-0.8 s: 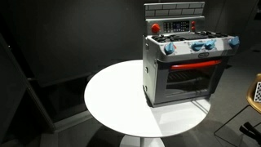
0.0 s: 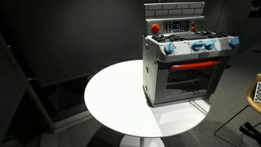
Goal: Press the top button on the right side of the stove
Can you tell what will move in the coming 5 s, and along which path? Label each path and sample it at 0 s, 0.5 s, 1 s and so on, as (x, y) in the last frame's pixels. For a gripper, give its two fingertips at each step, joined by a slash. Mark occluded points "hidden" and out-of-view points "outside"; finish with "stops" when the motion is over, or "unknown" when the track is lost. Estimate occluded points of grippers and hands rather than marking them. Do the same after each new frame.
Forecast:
black robot gripper: (251, 17)/(258, 19) (236, 14)/(244, 13) (224, 16)/(233, 14) (213, 19)/(222, 17) (202, 22)/(212, 19) (198, 23)/(209, 20) (197, 23)/(207, 20) (196, 24)/(206, 20) (195, 24)/(206, 20) (200, 22)/(211, 19) (215, 18)/(226, 15)

